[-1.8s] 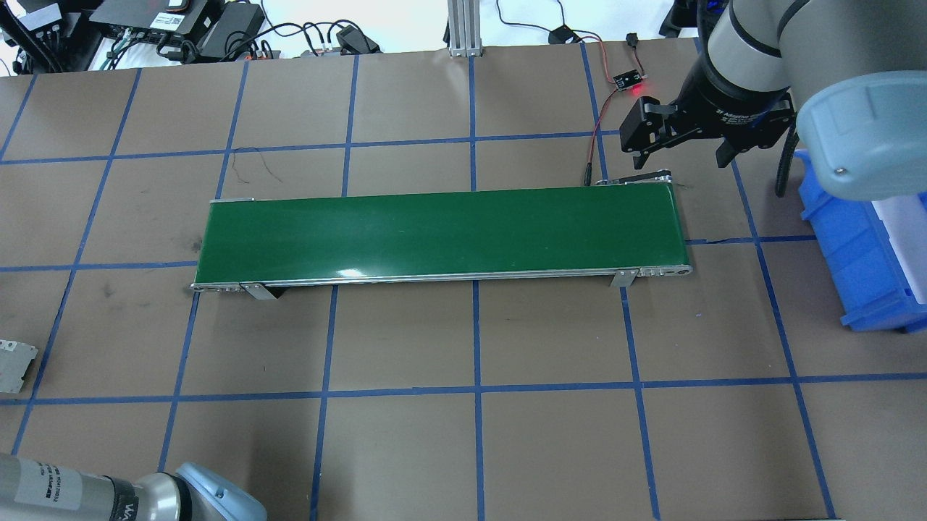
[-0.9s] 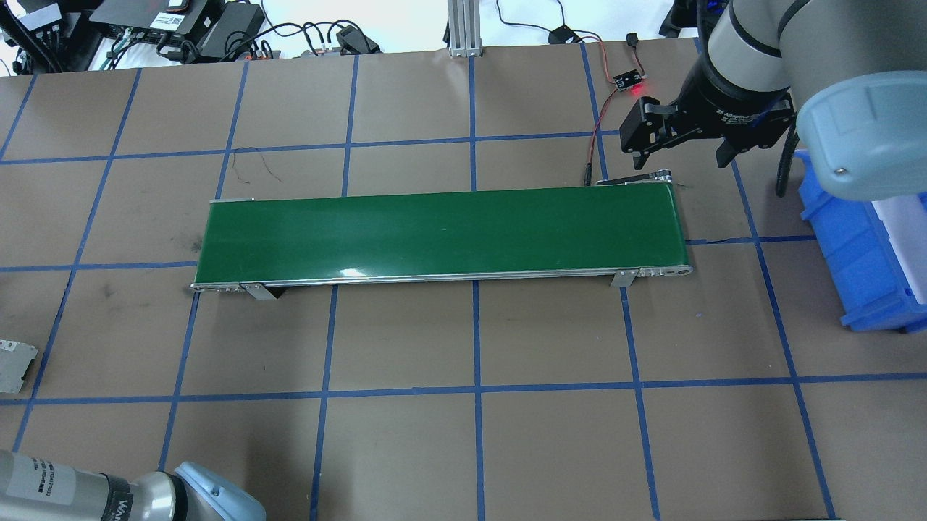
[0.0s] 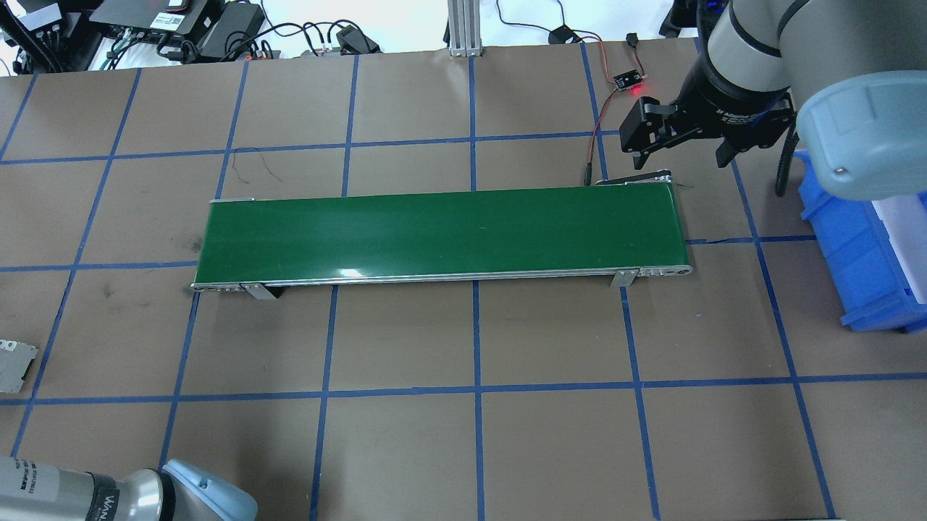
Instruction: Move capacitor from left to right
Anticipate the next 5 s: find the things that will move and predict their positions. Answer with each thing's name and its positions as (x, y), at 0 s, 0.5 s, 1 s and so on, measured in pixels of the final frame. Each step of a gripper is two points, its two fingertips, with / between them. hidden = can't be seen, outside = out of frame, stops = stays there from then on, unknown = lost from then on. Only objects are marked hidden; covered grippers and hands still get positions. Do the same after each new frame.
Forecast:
robot's left gripper: outside outside outside outside outside outside outside outside (1, 236)/(26, 237) (110, 234)/(134, 234) (167, 240)/(190, 236)

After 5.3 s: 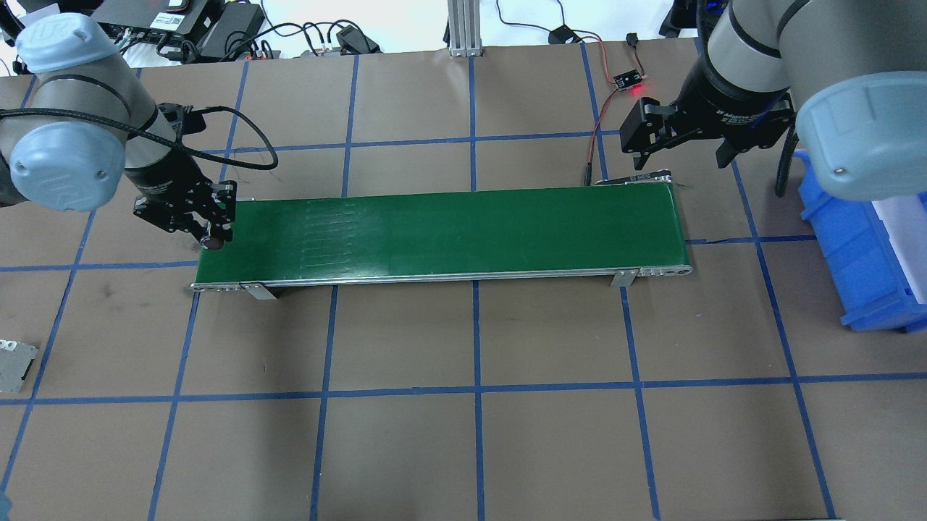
dark cylindrical capacitor: (213, 234) (251, 232) (256, 231) (261, 230) (289, 228) (322, 225) (340, 224) (360, 223) (383, 222) (405, 221) (429, 221)
robot's left gripper: (207, 242)/(228, 238) (245, 237)/(264, 236) (250, 233)/(268, 232) (250, 232)/(269, 231) (232, 222)/(282, 219) (217, 193)/(275, 192) (180, 185)/(245, 186) (156, 224)/(225, 229) (163, 228)/(234, 230) (176, 238)/(246, 237) (198, 240)/(266, 235)
robot's right gripper: (640, 162)/(717, 161) (640, 162)/(717, 160) (640, 162)/(717, 160) (640, 162)/(717, 160) (641, 162)/(717, 160) (642, 162)/(719, 160) (643, 166)/(717, 159) (637, 172)/(707, 164) (637, 179)/(700, 175) (619, 183)/(676, 181) (615, 182)/(670, 181)

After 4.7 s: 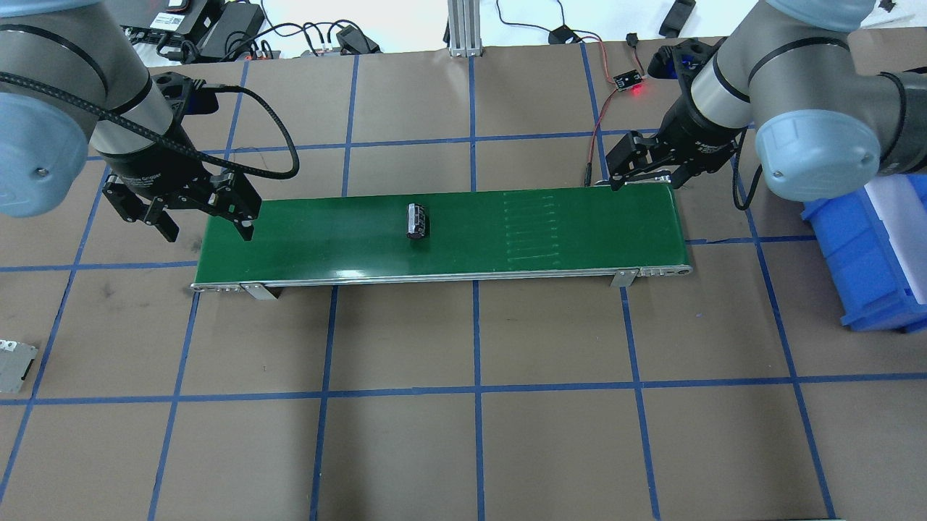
dark cylindrical capacitor: (417, 221) (436, 220) (459, 220) (482, 218) (506, 217) (529, 216) (551, 215) (573, 214) (594, 214) (614, 214) (630, 210)
robot's left gripper: (178, 238)/(247, 236) (204, 241)/(271, 234) stops
robot's right gripper: (617, 183)/(673, 182) (614, 181)/(669, 180) (605, 182)/(658, 182) (601, 187)/(652, 188) (597, 190)/(647, 191) (588, 193)/(635, 196) (587, 199)/(632, 201) (587, 200)/(631, 203) (587, 204)/(630, 206) (596, 212)/(630, 213) (614, 214)/(631, 214)

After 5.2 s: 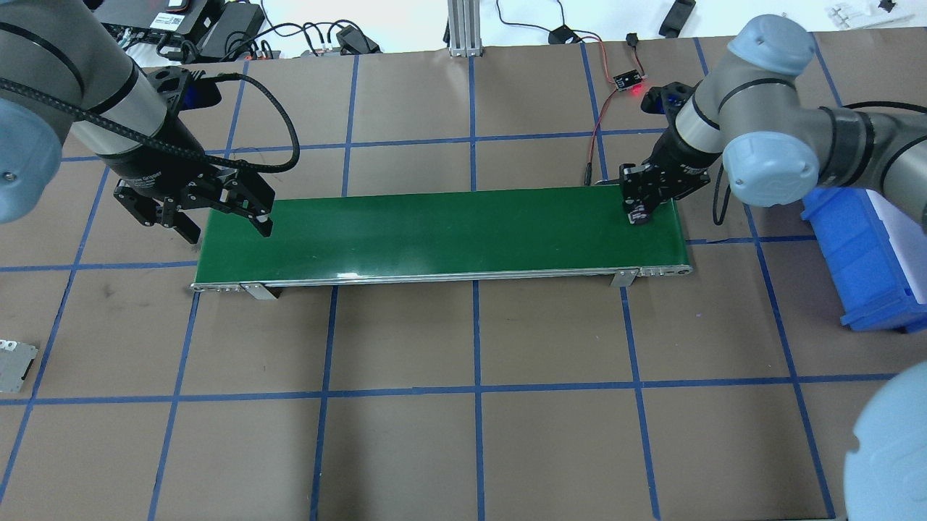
dark cylindrical capacitor: (636, 208) (748, 173) hidden hidden hidden hidden (893, 229) (886, 224) (879, 220) stops
robot's right gripper: (628, 208)/(645, 208) (722, 163)/(744, 161) (875, 162)/(901, 158) outside (919, 215)/outside (894, 228)/(912, 226) (886, 227)/(903, 225) (881, 212)/(913, 208) (913, 186)/outside outside (846, 122)/(923, 124)

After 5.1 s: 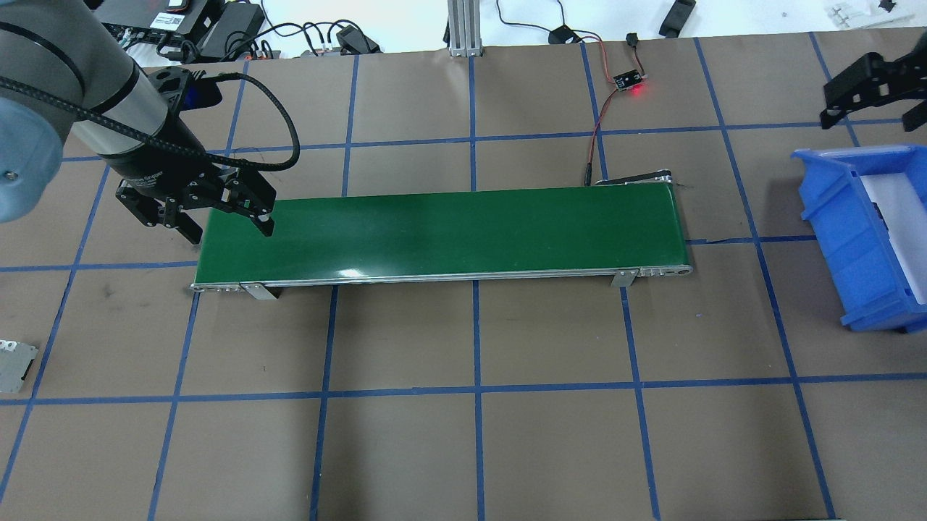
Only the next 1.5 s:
robot's right gripper: (830, 120)/(907, 123) (695, 124)/(769, 130) (643, 139)/(717, 145) (646, 142)/(722, 146)

